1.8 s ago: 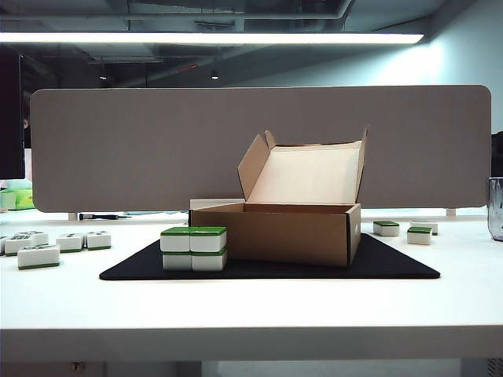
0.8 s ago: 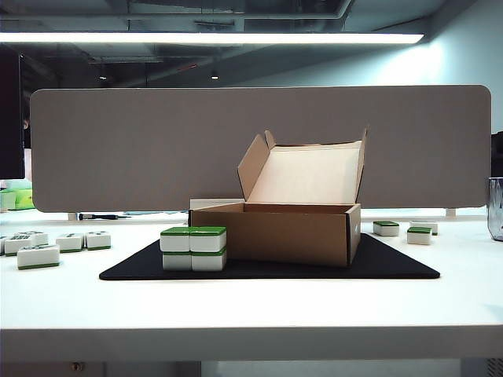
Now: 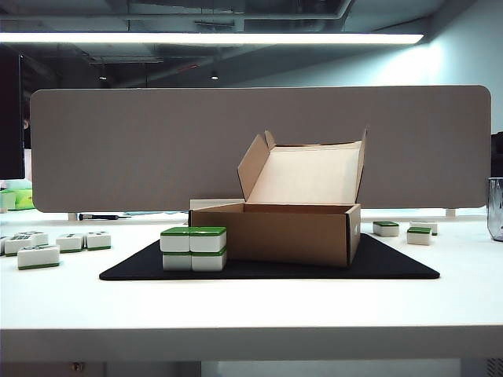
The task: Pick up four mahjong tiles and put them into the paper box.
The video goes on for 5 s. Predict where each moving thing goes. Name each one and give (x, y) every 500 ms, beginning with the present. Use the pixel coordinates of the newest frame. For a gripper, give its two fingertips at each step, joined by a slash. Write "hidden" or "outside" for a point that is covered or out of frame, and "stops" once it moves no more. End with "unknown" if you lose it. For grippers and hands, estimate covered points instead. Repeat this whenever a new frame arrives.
robot's left gripper: outside outside outside (41, 27)/(45, 26) (125, 80)/(129, 79) (174, 161)/(178, 160) (159, 192)/(224, 176) (158, 214)/(223, 205) (154, 245)/(220, 240) (169, 254)/(235, 253) (173, 256)/(224, 257)

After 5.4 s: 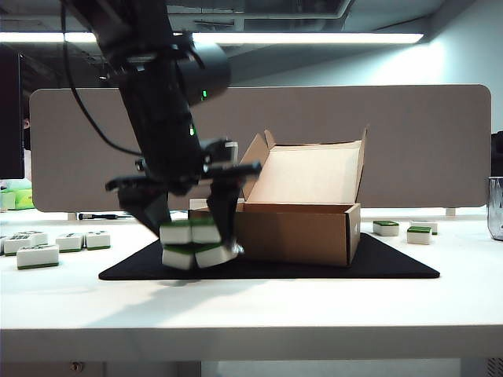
green and white mahjong tile: (175, 232) (191, 186) (209, 187) (226, 199) (233, 213) (237, 214) (240, 214) hidden hidden hidden hidden
green and white mahjong tile: (206, 230) (221, 181) (237, 182) (250, 195) (254, 212) (259, 214) (263, 214) hidden hidden hidden (267, 205)
robot's left gripper: (178, 246)/(225, 245) (191, 206)/(237, 199) (218, 185)/(260, 176) (228, 215)/(268, 212) (235, 224)/(276, 224) (238, 230)/(278, 233) (248, 207)/(288, 205) (236, 247)/(278, 249) (231, 247)/(285, 249) (232, 238)/(286, 240) (257, 215)/(312, 216)

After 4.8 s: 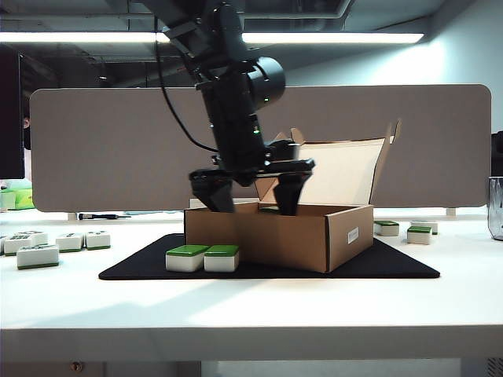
green and white mahjong tile: (272, 216) (262, 192) (271, 187) (287, 188) (281, 178) (310, 129) (302, 102) (305, 95) (271, 137) (244, 184) (245, 187)
robot's left gripper: (235, 231)/(289, 234) (228, 188)/(274, 208) (265, 197)/(282, 202) (263, 201)/(312, 205) (247, 200)/(295, 207) (293, 166)/(341, 134) (286, 150)/(323, 102) (300, 137)/(329, 90) (249, 171)/(288, 150) (221, 206)/(255, 206) (227, 202)/(259, 211)

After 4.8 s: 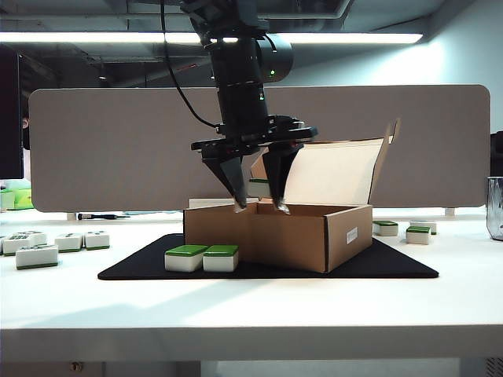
green and white mahjong tile: (260, 188) (226, 185) (217, 190) (221, 206) hidden hidden hidden hidden hidden hidden hidden
robot's left gripper: (240, 206)/(275, 207) (205, 190)/(233, 207) (188, 193)/(229, 215) (191, 213)/(236, 220) (178, 229)/(222, 241) (178, 201)/(223, 209) (166, 162)/(225, 155) (160, 213)/(228, 208) (170, 228)/(235, 233) (172, 249)/(238, 257) (173, 258)/(238, 267)

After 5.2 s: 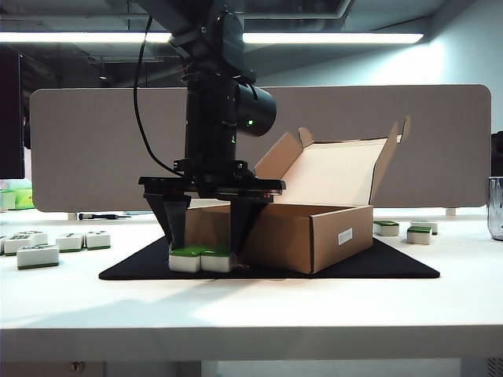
green and white mahjong tile: (186, 259) (194, 226) (222, 200) (269, 200) hidden hidden hidden hidden hidden hidden hidden
green and white mahjong tile: (217, 259) (227, 224) (251, 195) (294, 195) hidden hidden hidden hidden hidden hidden hidden
robot's left gripper: (177, 258)/(231, 265) (172, 234)/(224, 238) (223, 187)/(273, 175) (262, 201)/(306, 198) (284, 239)/(327, 243) (267, 236)/(313, 245) (256, 196)/(310, 203) (152, 104)/(187, 104) outside outside outside

